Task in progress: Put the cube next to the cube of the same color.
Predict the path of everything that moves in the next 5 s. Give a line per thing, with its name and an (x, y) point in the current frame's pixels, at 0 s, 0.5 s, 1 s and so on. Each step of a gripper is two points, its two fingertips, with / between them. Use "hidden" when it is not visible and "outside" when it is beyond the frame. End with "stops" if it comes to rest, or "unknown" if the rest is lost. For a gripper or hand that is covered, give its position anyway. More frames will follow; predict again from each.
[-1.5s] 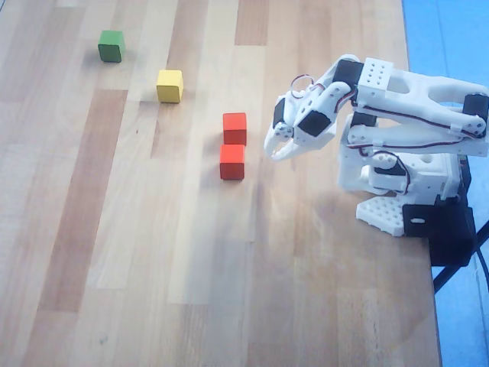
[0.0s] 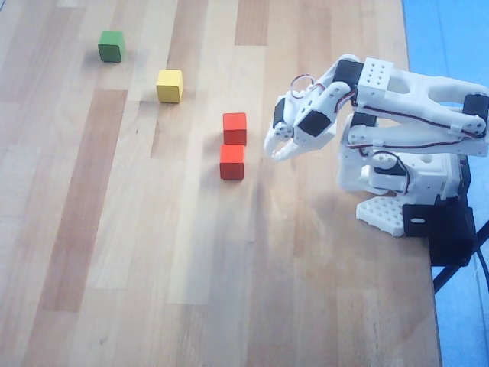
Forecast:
red cube: (232, 162) (232, 162) (232, 162) (232, 162) (232, 162) (232, 162) (232, 162) (232, 162) (232, 162) (245, 161) (236, 115)
white robot gripper: (269, 156)/(274, 159) (269, 156)/(274, 159) (269, 156)/(274, 159) (267, 148)/(274, 152) (263, 136)/(275, 140) (245, 127)/(271, 130) (206, 124)/(260, 124) (200, 148)/(254, 152) (204, 163)/(258, 166) (227, 165)/(260, 166) (220, 121)/(250, 121)

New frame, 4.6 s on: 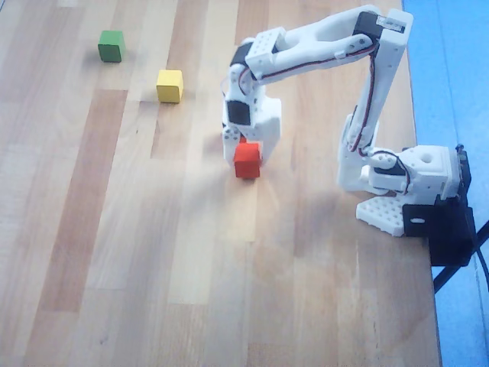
red cube: (248, 161) (234, 104) (228, 78) (234, 98) (235, 106) stops
white robot gripper: (231, 166)/(261, 166) (218, 110)/(247, 110) (212, 84)/(242, 85) (219, 105)/(249, 105) (214, 111)/(249, 115) (214, 80)/(256, 87) (225, 94)/(254, 100) (239, 121)/(248, 126) (253, 167)/(258, 170) (263, 177)/(269, 180) (263, 177)/(269, 180)

